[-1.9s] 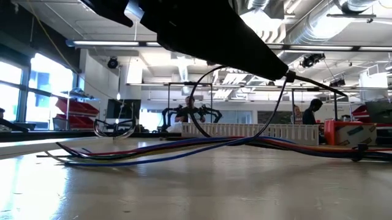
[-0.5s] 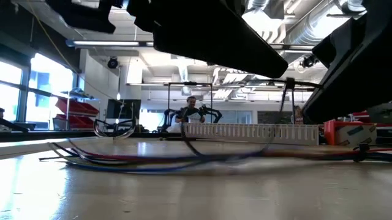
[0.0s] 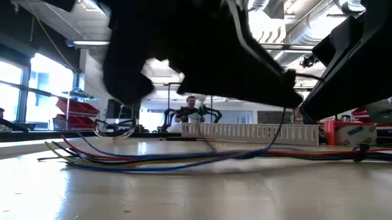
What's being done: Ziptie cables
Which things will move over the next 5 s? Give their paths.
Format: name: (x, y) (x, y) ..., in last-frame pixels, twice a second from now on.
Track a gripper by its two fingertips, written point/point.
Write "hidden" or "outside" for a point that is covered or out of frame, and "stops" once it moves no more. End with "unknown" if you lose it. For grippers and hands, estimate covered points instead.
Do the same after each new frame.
black zip tie: (244, 111) (246, 115) (251, 121) (260, 123) (266, 123) (268, 123) (268, 123) (268, 123) (268, 123) (269, 123) (273, 123)
robot's left gripper: (295, 85)/(299, 98) (300, 80)/(302, 85) (309, 89)/(310, 89) (311, 107)/(311, 107) (309, 107)/(309, 107) (311, 104)/(311, 104) (311, 104)/(311, 104) (311, 104)/(311, 104) (310, 105)/(310, 105) (303, 110)/(303, 110) (303, 110)/(303, 110)
robot's right gripper: (307, 117)/(307, 117) (306, 116)/(306, 116) (363, 128)/(353, 125) outside/(369, 94) (333, 109)/(320, 108) (320, 122)/(313, 120) (319, 112)/(313, 111) (318, 110)/(313, 110) (315, 110)/(315, 110) (388, 150)/(388, 150) outside

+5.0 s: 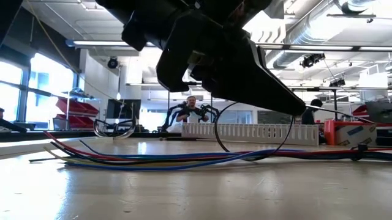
multicolored wire bundle: (221, 157) (221, 157) (221, 157) (221, 157) (221, 143) (217, 144) (217, 144) (217, 144) (217, 144) (215, 146) (213, 148)
black zip tie: (273, 123) (273, 123) (272, 123) (279, 126) (303, 123) (315, 123) (316, 123) (317, 123) (317, 124) (314, 128) (312, 131)
black zip tie: (360, 152) (360, 152) (360, 152) (360, 152) (365, 147) (351, 142) (352, 141) (352, 141) (352, 141) (349, 143) (347, 144)
robot's left gripper: (303, 110)/(303, 110) (303, 110)/(303, 110) (303, 110)/(303, 110) (299, 114)/(299, 114) (294, 120)/(294, 120) (290, 123)/(290, 123) (291, 123)/(291, 123) (292, 121)/(292, 121) (293, 122)/(293, 122) (292, 122)/(292, 122) (285, 130)/(285, 130)
robot's right gripper: outside (327, 127)/(320, 121) (308, 120)/(307, 117) (333, 128)/(333, 128) outside outside (357, 87)/(342, 85) (309, 128)/(304, 121) (308, 129)/(305, 125) (315, 134)/(315, 134) outside

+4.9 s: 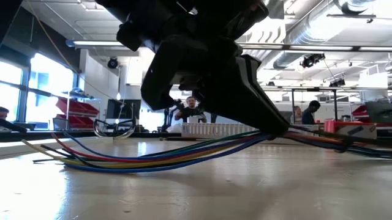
multicolored wire bundle: (213, 148) (213, 148) (213, 147) (214, 146) (213, 148) (206, 157) (209, 163) stops
black zip tie: (312, 131) (312, 127) (314, 126) (316, 126) (314, 129) (305, 136) (300, 144) stops
black zip tie: (347, 144) (347, 144) (349, 144) (349, 143) (346, 144) (337, 148) stops
slotted gray wire duct: (250, 133) (250, 133) (250, 133) (250, 133) (250, 133) (250, 133) (250, 133) (250, 133) (250, 132) (253, 127) (248, 110)
robot's left gripper: (285, 130)/(285, 130) (286, 129)/(286, 129) (287, 128)/(287, 128) (292, 123)/(292, 123) (280, 134)/(280, 134) (274, 141)/(274, 141) (241, 91)/(238, 92) (229, 96)/(227, 100) (229, 125)/(226, 128) (228, 131)/(228, 132) (232, 103)/(232, 103)
robot's right gripper: outside outside (318, 125)/(305, 127) (300, 133)/(297, 133) (341, 147)/(341, 147) outside outside (376, 134)/(363, 130) (342, 112)/(334, 114) (344, 89)/(334, 101) outside/(375, 17)

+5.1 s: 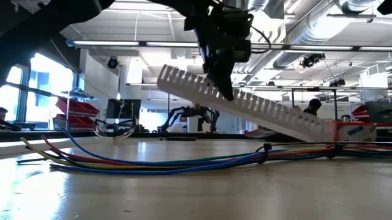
multicolored wire bundle: (209, 163) (209, 163) (209, 163) (209, 163) (208, 160) (213, 141) (215, 114) (202, 54) (217, 61) (217, 113) (217, 135)
black zip tie: (300, 144) (300, 144) (300, 144) (300, 144) (299, 137) (310, 101) (317, 63) (308, 18) (288, 116) (230, 103) (199, 85)
black zip tie: (337, 149) (337, 149) (337, 149) (337, 149) (346, 134) (361, 63) (372, 7) (363, 13) (294, 137) (320, 135) (331, 131)
slotted gray wire duct: (246, 106) (246, 121) (245, 136) (242, 136) stops
robot's left gripper: (229, 101)/(229, 101) (217, 141)/(217, 141) (218, 140)/(218, 140) (215, 82)/(216, 73) (214, 90)/(219, 82) (230, 105)/(248, 86) (254, 136)/(280, 125) (228, 110)/(228, 109) (130, 71)/(130, 71) (138, 118)/(137, 117) (148, 115)/(146, 112)
robot's right gripper: outside/(387, 8) outside outside outside outside outside outside outside (330, 51)/(330, 51) (340, 89)/(340, 89) (339, 93)/(339, 93)

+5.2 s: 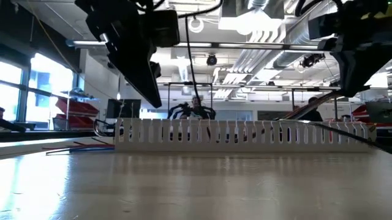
black zip tie: (331, 128) (324, 108) (322, 97) (333, 111) (329, 76) (334, 71) stops
long flat gray duct cover: (52, 146) (52, 146) (52, 146) (56, 146) (78, 145) (95, 144) (98, 144) (111, 144) (136, 143) (168, 142) (164, 143)
robot's left gripper: (160, 106)/(157, 102) (149, 103)/(147, 100) (61, 118)/(71, 118) (73, 144)/(90, 142) (152, 139)/(156, 140) (182, 75)/(185, 70) (144, 80)/(149, 72) (139, 78)/(143, 70) (134, 78)/(137, 70) (132, 75)/(136, 67) (132, 75)/(135, 67)
robot's right gripper: (345, 96)/(345, 96) (361, 101)/(346, 98) (318, 92)/(301, 94) (326, 115)/(307, 116) (310, 79)/(290, 90) (224, 57)/(217, 62) (175, 113)/(166, 113) (170, 145)/(163, 138) (202, 162)/(200, 160) (215, 146)/(213, 146) (212, 154)/(208, 153)

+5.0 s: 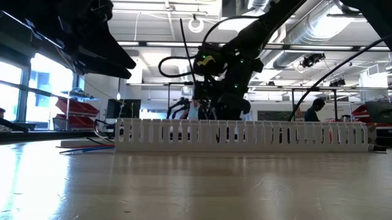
black zip tie: (195, 81) (185, 83) (172, 85) (187, 77) (183, 86) (183, 83) (183, 82) (183, 82) (183, 82) (183, 82) (194, 70)
black zip tie: (334, 70) (331, 69) (326, 70) (313, 99) (323, 84) (331, 75) (332, 75) (332, 75) (332, 75) (332, 75) (337, 84)
long flat gray duct cover: (164, 143) (152, 144) (147, 145) hidden hidden hidden hidden hidden hidden (216, 79) (230, 130)
robot's left gripper: (132, 75)/(135, 67) (131, 76)/(135, 67) (131, 76)/(134, 67) (131, 76)/(135, 67) (132, 75)/(135, 66) (132, 75)/(136, 65) (131, 76)/(135, 66) (135, 74)/(140, 64) (142, 49)/(143, 49) (126, 3)/(126, 3) (126, 33)/(126, 33)
robot's right gripper: (212, 154)/(208, 153) (194, 124)/(185, 129) (166, 144)/(162, 141) (181, 149)/(185, 149) (182, 133)/(184, 133) (168, 127)/(164, 126) (176, 157)/(175, 153) (184, 162)/(185, 158) (194, 145)/(196, 143) (201, 76)/(201, 79) (215, 94)/(215, 94)

